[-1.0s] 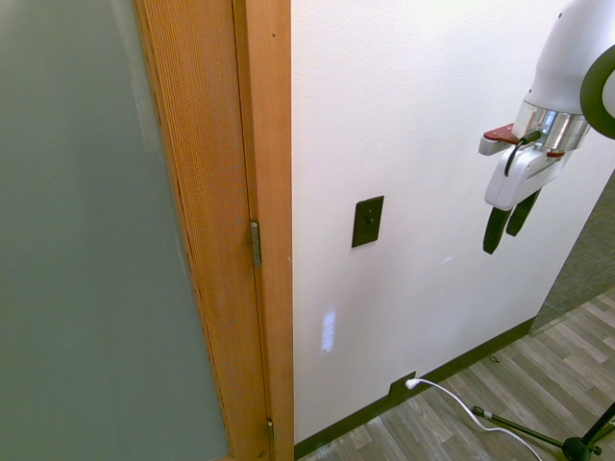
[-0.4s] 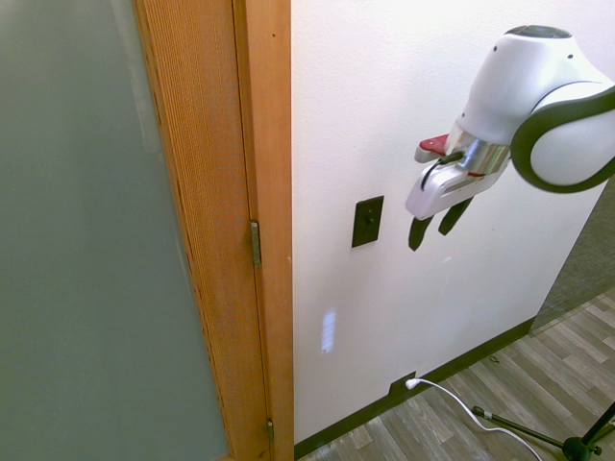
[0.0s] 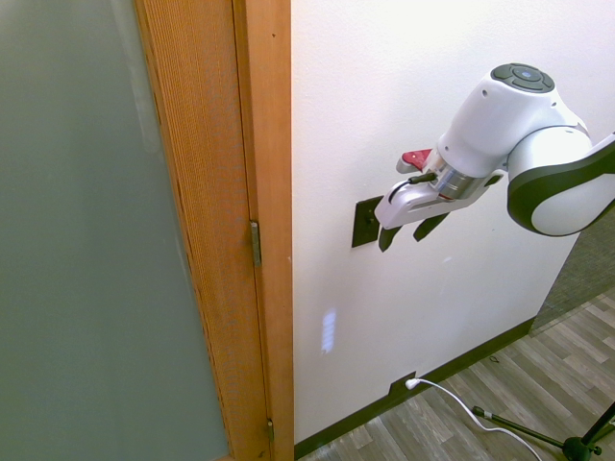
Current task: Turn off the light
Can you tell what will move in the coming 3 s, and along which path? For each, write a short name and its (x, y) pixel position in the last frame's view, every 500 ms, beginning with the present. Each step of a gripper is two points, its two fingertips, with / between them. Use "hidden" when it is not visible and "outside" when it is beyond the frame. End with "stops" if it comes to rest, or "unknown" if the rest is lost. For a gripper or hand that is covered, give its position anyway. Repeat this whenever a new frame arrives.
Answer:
robot gripper: (382, 251)/(416, 240) (366, 235)/(402, 226) (362, 229)/(388, 224) (363, 228)/(381, 225) (363, 227)/(375, 227) (362, 231)/(369, 233) (359, 238)/(367, 239)

